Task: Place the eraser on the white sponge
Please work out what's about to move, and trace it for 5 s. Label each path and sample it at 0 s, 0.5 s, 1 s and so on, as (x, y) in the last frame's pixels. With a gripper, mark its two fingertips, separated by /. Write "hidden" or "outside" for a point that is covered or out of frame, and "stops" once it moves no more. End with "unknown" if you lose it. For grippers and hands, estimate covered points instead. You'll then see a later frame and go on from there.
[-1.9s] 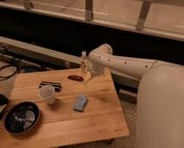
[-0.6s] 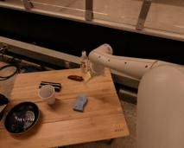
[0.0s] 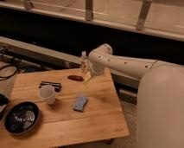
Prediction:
robot's right gripper: (86, 81)/(102, 75) (86, 81)/(102, 75) (83, 76)/(98, 69) (71, 74)/(84, 66) (70, 74)/(83, 65) (61, 72)/(73, 64) (48, 75)/(58, 65) (48, 75)/(58, 65) (49, 74)/(59, 65) (48, 76)/(58, 66) (48, 78)/(57, 68)

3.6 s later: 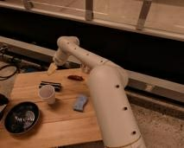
robot's right gripper: (48, 74)/(59, 65) (48, 74)/(59, 65) (48, 77)/(57, 67) (47, 79)/(56, 68) (47, 80)/(56, 69) (47, 82)/(55, 70) (47, 83)/(54, 71) (46, 84)/(54, 72) (46, 84)/(53, 72) (45, 86)/(52, 73) (45, 87)/(52, 74)

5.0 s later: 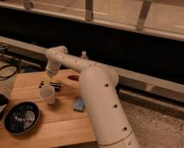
robot's right gripper: (45, 87)/(52, 74) (45, 88)/(51, 75) (44, 88)/(51, 75) (44, 89)/(50, 76) (44, 89)/(50, 76) (44, 90)/(50, 76) (43, 93)/(49, 80) (44, 94)/(50, 83) (45, 90)/(47, 85) (45, 88)/(46, 87) (45, 89)/(46, 86)

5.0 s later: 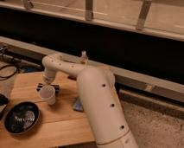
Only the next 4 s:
black striped eraser: (48, 88) (50, 88) (52, 88) (54, 88) (56, 88) (58, 88) (60, 88) (62, 88) (63, 88)
robot's right gripper: (45, 89)/(46, 86) (44, 91)/(46, 85) (45, 85)/(46, 84) (53, 77)/(54, 76) (56, 82)/(58, 77) (61, 82)/(61, 82) (61, 84)/(62, 84) (60, 88)/(62, 84) (60, 88)/(62, 84)

